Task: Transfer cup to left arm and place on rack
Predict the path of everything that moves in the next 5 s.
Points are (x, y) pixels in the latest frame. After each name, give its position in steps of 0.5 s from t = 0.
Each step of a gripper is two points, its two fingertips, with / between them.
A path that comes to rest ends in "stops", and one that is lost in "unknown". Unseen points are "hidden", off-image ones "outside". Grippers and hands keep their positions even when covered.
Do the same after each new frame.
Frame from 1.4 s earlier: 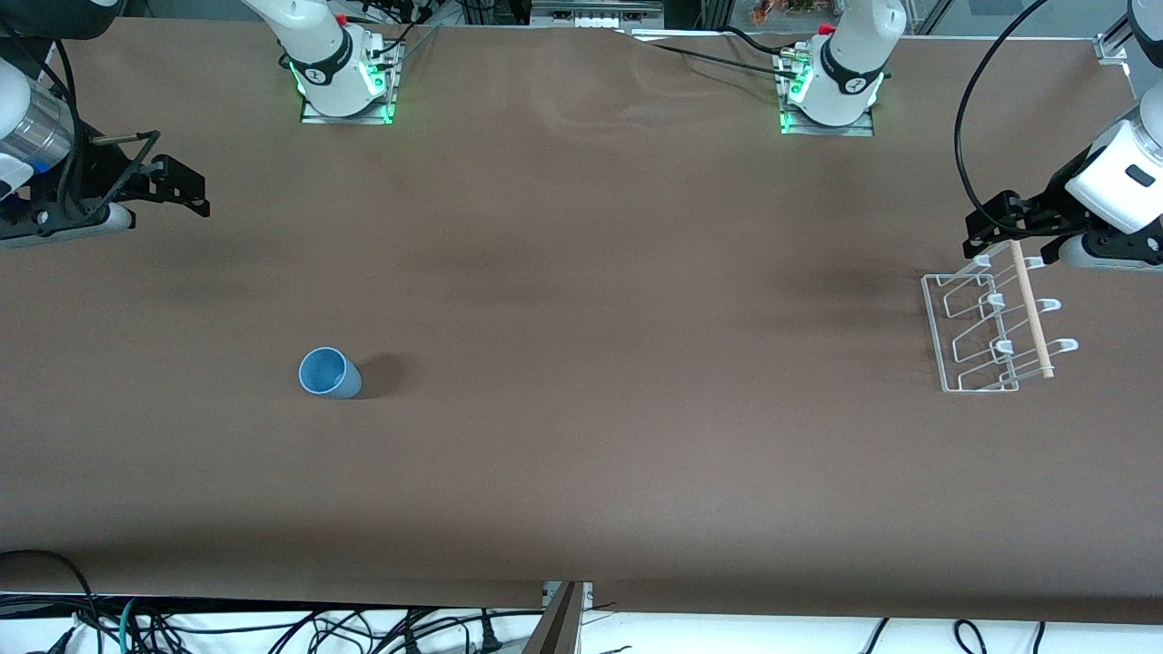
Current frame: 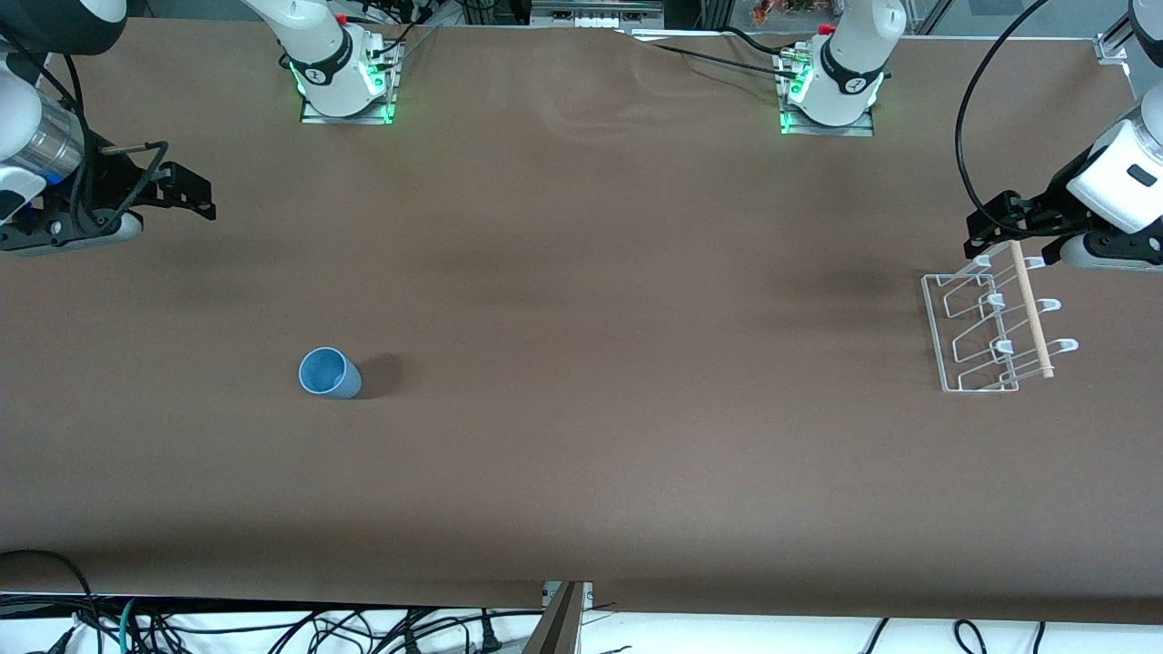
blue plastic cup: (329, 374) (329, 374) (329, 374) (329, 374) (329, 374) (329, 374) (329, 374) (333, 370) (334, 369) (366, 346) (460, 309)
robot's left gripper: (968, 252)/(1040, 257) (968, 252)/(1040, 257) (968, 252)/(1041, 257) (969, 253)/(1041, 257) (969, 253)/(1041, 258) (969, 253)/(1041, 258) (969, 253)/(1041, 258) (970, 253)/(1042, 258) (969, 253)/(1041, 258) (952, 250)/(1023, 262) (886, 242)/(940, 277)
robot's right gripper: (143, 225)/(210, 215) (154, 256)/(219, 246) (184, 319)/(244, 310) (246, 363)/(297, 354) (261, 370)/(312, 360) (288, 376)/(337, 366) (290, 376)/(334, 367) (311, 373)/(319, 371) (314, 372)/(316, 372) (341, 343)/(344, 343) (444, 303)/(446, 304)

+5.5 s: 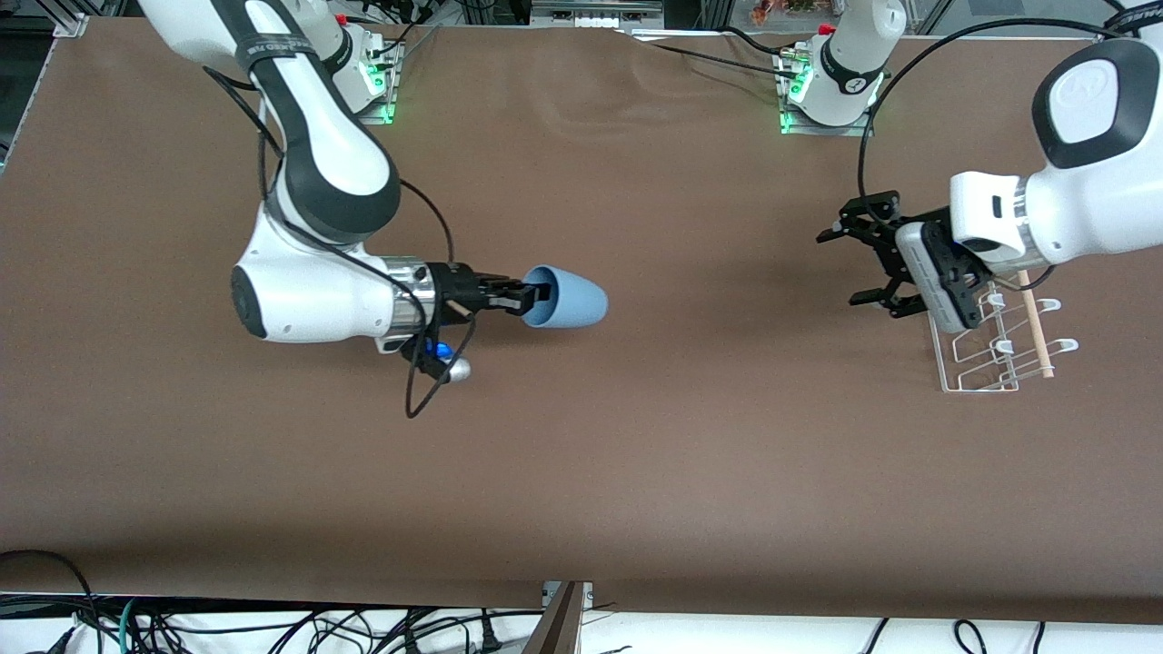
blue plastic cup: (565, 298) (600, 291) (634, 285) (669, 278) (668, 276) (666, 271) (687, 263) (760, 257) (854, 247) (948, 228) (972, 220)
robot's left gripper: (819, 240)/(849, 297) (735, 240)/(756, 305) (692, 247)/(707, 314) (666, 254)/(676, 315) (661, 265)/(670, 314) (657, 261)/(664, 311) (674, 251)/(680, 300) (747, 248)/(756, 294) (869, 224)/(883, 268) (962, 206)/(977, 250) (981, 199)/(995, 239)
robot's right gripper: (546, 291)/(548, 292) (615, 278)/(617, 280) (656, 267)/(658, 268) (660, 269)/(662, 270) (660, 268)/(662, 270) (628, 279)/(646, 289) (514, 271)/(546, 296) (334, 247)/(364, 263) (216, 241)/(256, 257) (182, 255)/(235, 267) (166, 263)/(222, 275)

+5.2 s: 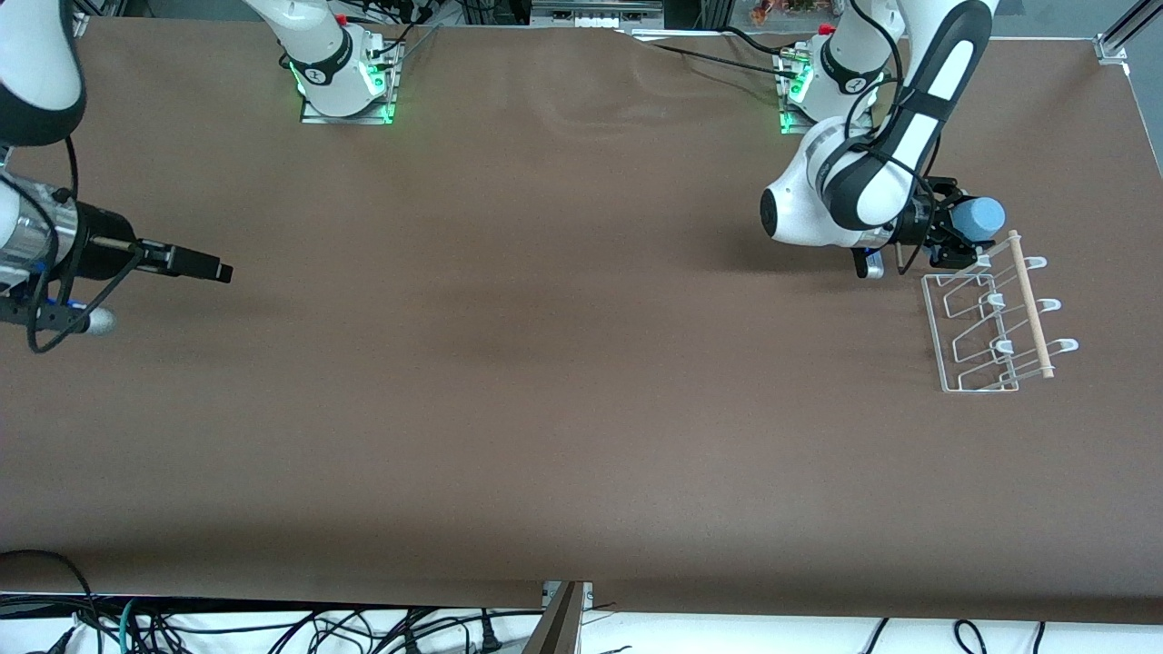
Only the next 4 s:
blue plastic cup: (972, 220) (989, 228) (1002, 236) (997, 238) (990, 246) (958, 274) stops
robot's left gripper: (985, 206)/(997, 245) (1022, 225)/(1034, 263) (1015, 222)/(1026, 259) (1010, 228)/(1020, 263) (1005, 231)/(1015, 267) (993, 223)/(1011, 264) (940, 207)/(976, 242) (895, 209)/(953, 237) (890, 242)/(961, 260)
robot's right gripper: (172, 267)/(227, 275) (175, 244)/(237, 248) (208, 239)/(274, 236) (202, 231)/(268, 228) (201, 215)/(268, 211) (199, 211)/(267, 206) stops

